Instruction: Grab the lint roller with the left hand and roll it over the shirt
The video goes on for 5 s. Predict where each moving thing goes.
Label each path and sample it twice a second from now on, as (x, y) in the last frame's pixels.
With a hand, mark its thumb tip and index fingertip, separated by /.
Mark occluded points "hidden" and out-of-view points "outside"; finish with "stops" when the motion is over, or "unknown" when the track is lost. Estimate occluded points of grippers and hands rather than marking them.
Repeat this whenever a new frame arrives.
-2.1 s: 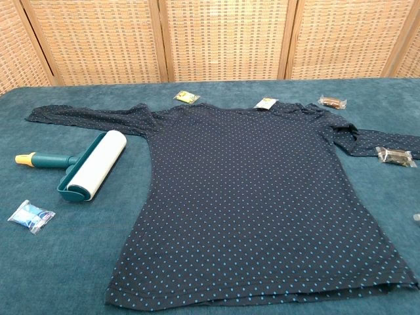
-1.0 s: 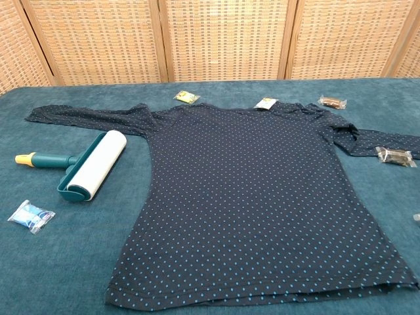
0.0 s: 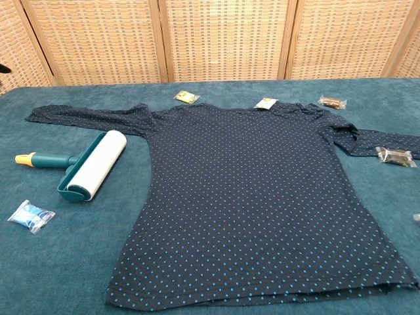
teal and white lint roller: (84, 165) (84, 165) (84, 165) (84, 165) (84, 165) (85, 165) (89, 155) (94, 138) (119, 130) (146, 142) (170, 151)
left robot hand: (1, 84)/(10, 71) (20, 144)/(36, 118) (37, 151)/(46, 136) (41, 159)/(50, 145) (42, 165)/(50, 151) (49, 170)/(56, 155) (50, 158)/(57, 144) (51, 138)/(59, 124) (74, 126)/(82, 112) (105, 135)/(112, 122) (130, 143)/(138, 130)

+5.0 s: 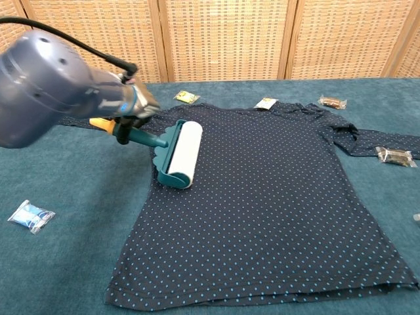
teal and white lint roller: (167, 150) (210, 156) (224, 163) (182, 161) (146, 161) (191, 165) (232, 172) (191, 167) (154, 150) (128, 136) (113, 146)
left robot hand: (127, 142)/(135, 129) (169, 151)/(179, 137) (183, 159)/(192, 144) (138, 156)/(149, 141) (102, 154)/(113, 139) (148, 160)/(157, 145) (190, 168)/(199, 153) (148, 161)/(157, 146) (111, 148)/(118, 132) (83, 142)/(90, 125) (67, 141)/(77, 129)

